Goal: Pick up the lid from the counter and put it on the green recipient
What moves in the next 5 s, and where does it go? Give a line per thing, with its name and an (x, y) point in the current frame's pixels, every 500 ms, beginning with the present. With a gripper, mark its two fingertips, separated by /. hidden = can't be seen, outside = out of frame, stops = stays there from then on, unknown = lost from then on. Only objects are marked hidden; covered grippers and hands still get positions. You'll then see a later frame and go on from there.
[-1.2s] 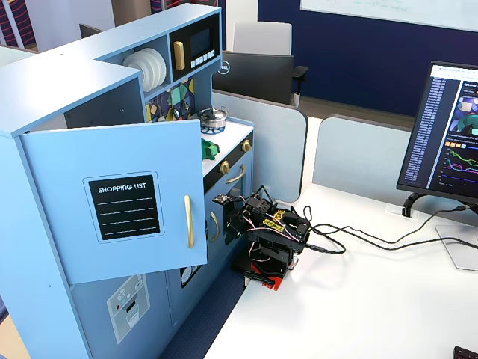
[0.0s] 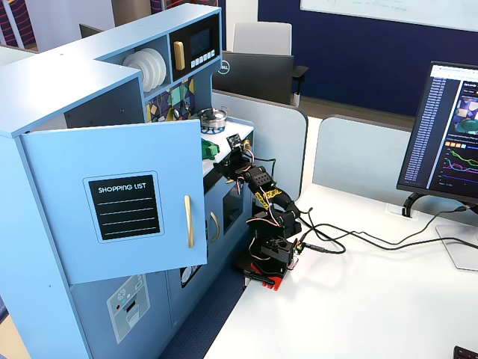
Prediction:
green lid: (202, 147) (202, 147) (201, 147) (200, 146) (198, 143) (193, 133) (187, 123) hidden hidden hidden hidden
black robot gripper: (214, 166)/(216, 164) (207, 157)/(211, 154) (203, 157)/(211, 153) (200, 154)/(208, 150) (200, 150)/(205, 146) (196, 139)/(200, 135) (188, 133)/(192, 130) (183, 143)/(187, 140) (181, 149)/(186, 146) stops

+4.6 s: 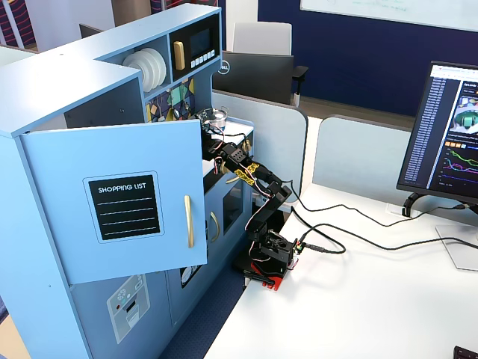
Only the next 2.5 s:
black robot gripper: (179, 153)/(187, 148) (183, 150)/(189, 145) (187, 147)/(192, 142) (196, 166)/(200, 162) (210, 201)/(213, 197) (223, 235)/(225, 232)

